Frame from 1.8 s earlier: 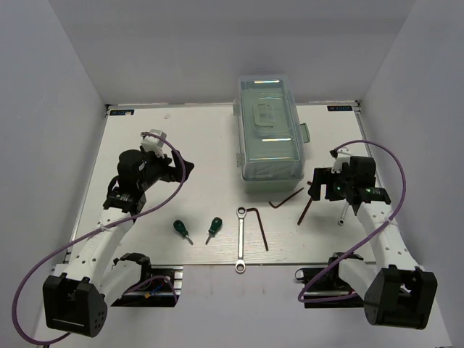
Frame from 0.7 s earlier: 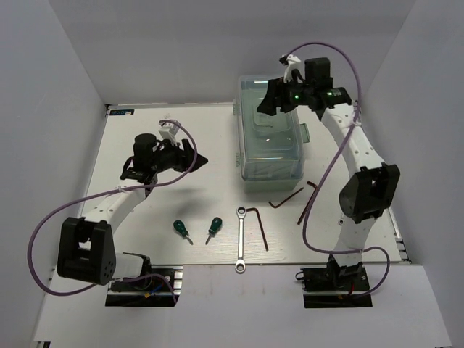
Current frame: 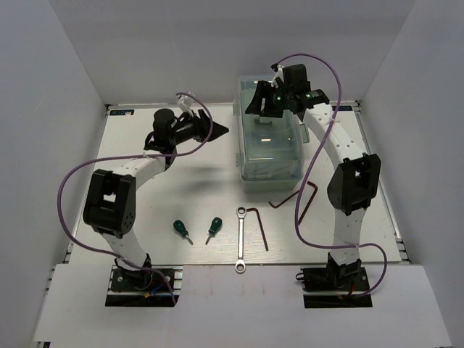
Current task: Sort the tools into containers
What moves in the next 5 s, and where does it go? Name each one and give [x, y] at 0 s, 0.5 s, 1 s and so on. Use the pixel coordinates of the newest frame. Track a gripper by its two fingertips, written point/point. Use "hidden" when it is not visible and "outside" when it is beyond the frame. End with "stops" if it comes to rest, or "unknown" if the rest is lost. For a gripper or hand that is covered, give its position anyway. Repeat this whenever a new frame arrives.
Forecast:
robot's left gripper: [220, 128]/[228, 130] [232, 118]/[240, 120] [247, 117]/[251, 118] [255, 118]/[262, 120] [244, 121]/[254, 125] [234, 131]/[247, 135] [231, 131]/[243, 137] [238, 120]/[250, 126] [243, 120]/[254, 124] [248, 112]/[260, 115] [254, 110]/[264, 112]
robot's right gripper: [246, 112]/[260, 114] [251, 110]/[259, 114] [252, 110]/[259, 114] [252, 109]/[259, 113] [254, 107]/[262, 111] [250, 109]/[260, 112] [247, 109]/[258, 110] [247, 108]/[257, 110] [248, 105]/[256, 109] stops

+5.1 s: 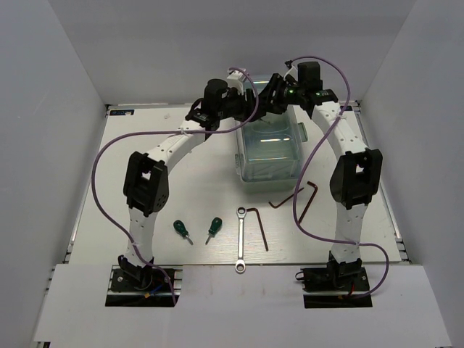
green toolbox with clear lid: [268, 133] [269, 133] [270, 133] [270, 133] [270, 133] [270, 133] [269, 133] [263, 133] [254, 134] [244, 135] [242, 135]
robot's left gripper: [257, 111]/[265, 113] [258, 113]/[264, 113] [259, 113]/[264, 113] [259, 112]/[264, 112] [259, 112]/[264, 112] [259, 112]/[264, 112] [259, 112]/[264, 112] [243, 104]/[247, 104] [206, 105]/[210, 105] [176, 128]/[176, 128] [164, 134]/[171, 132]
robot's right gripper: [251, 103]/[257, 108] [279, 95]/[293, 97] [316, 141]/[328, 148] [308, 138]/[315, 146] [308, 128]/[313, 135] [297, 131]/[300, 135] [300, 134]/[300, 135] [300, 136]/[301, 136] [301, 136]/[302, 137] [303, 136]/[304, 137] [301, 135]/[311, 141]

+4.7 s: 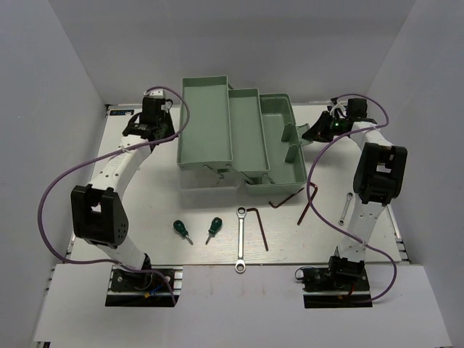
large brown hex key: [308, 202] [308, 202] [308, 202] [308, 202] [309, 203] [311, 203] [315, 204] [324, 208] [317, 166] [286, 141] [281, 162]
robot's left gripper: [171, 135]/[171, 135] [155, 134]/[171, 131] [188, 157]/[189, 157] [193, 170]/[203, 178] [173, 164]/[188, 176] [176, 165]/[190, 177] [184, 168]/[196, 181] [201, 175]/[206, 180] [229, 187]/[233, 193] [247, 203]/[259, 211] [258, 217]/[270, 222]
robot's right gripper: [304, 136]/[305, 137] [305, 137]/[319, 144] [326, 168]/[326, 168] [310, 196]/[318, 197] [308, 201]/[316, 203] [313, 199]/[319, 200] [317, 198]/[317, 198] [326, 201]/[327, 201] [316, 159]/[316, 158] [283, 135]/[288, 135] [292, 144]/[303, 144]

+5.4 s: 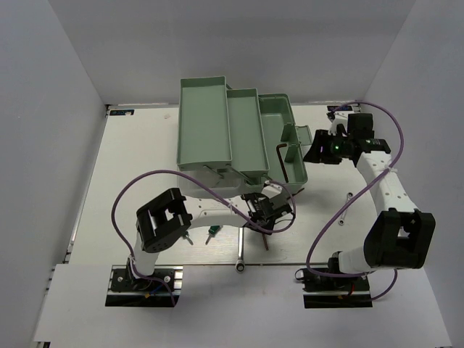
medium brown hex key: [260, 228] [260, 228] [263, 229] [272, 232] [289, 191] [272, 165] stops
robot's left gripper: [257, 225]/[266, 228] [261, 226]/[268, 228] [264, 227]/[265, 227] [274, 235]/[275, 236] [299, 182]/[301, 182] [283, 149]/[284, 149] [281, 143]/[298, 150] [222, 179]/[235, 184] [200, 206]/[213, 208] stops
robot's right gripper: [305, 159]/[315, 159] [311, 167]/[320, 169] [312, 168]/[327, 172] [329, 180]/[329, 180] [333, 181]/[334, 181] [317, 194]/[324, 188] [313, 209]/[314, 197] [310, 197]/[310, 187] [305, 193]/[304, 184] [301, 192]/[301, 184] [301, 193]/[300, 189]

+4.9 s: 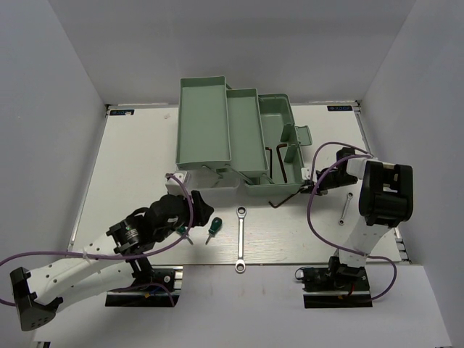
thin brown hex key: [286, 199] [287, 202] [288, 206] [290, 209] [290, 209] [290, 209] [289, 210] [289, 210] [287, 198] [294, 165] hidden
robot's left gripper: [199, 206]/[212, 208] [198, 205]/[211, 207] [197, 205]/[210, 206] [196, 204]/[209, 206] [202, 212]/[214, 214] [203, 214]/[215, 216] [203, 214]/[215, 216] [213, 225]/[227, 229] [232, 228]/[248, 234] [233, 235]/[249, 241] [233, 235]/[251, 240]
robot's right gripper: [301, 193]/[300, 188] [303, 200]/[302, 197] [306, 213]/[306, 211] [312, 223]/[311, 211] [305, 219]/[305, 208] [298, 216]/[298, 205] [296, 213]/[295, 211] [299, 218]/[299, 218] [295, 205]/[295, 205] [300, 170]/[300, 170] [272, 141]/[282, 136]

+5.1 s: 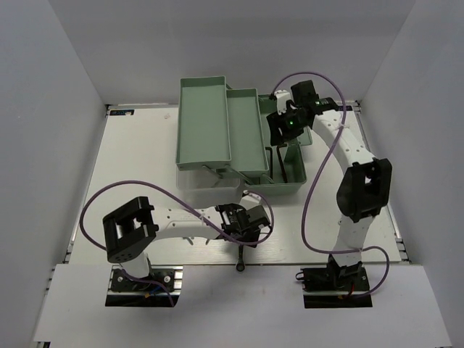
large silver wrench: [241, 240] [241, 239] [254, 227] [265, 193] [247, 146] [238, 128] [238, 133] stops
small silver wrench: [345, 209] [345, 209] [345, 209] [345, 209] [345, 209] [345, 209] [345, 209] [347, 208] [344, 199] [325, 174] [263, 130]
robot's left gripper: [234, 234]/[252, 240] [239, 235]/[247, 237] [249, 236]/[253, 238] [276, 171]/[280, 173] [250, 120]/[254, 121] [233, 110]/[249, 112] [236, 112]/[256, 114] [219, 135]/[240, 138] [199, 171]/[219, 175] [183, 212]/[203, 212] [194, 218]/[214, 219]
robot's right gripper: [272, 144]/[283, 138] [300, 163]/[309, 160] [316, 173]/[338, 170] [343, 191]/[344, 191] [334, 198]/[344, 199] [339, 199]/[352, 201] [344, 207]/[355, 210] [349, 206]/[349, 206] [342, 205]/[342, 205] [333, 167]/[333, 167] [261, 127]/[261, 127]

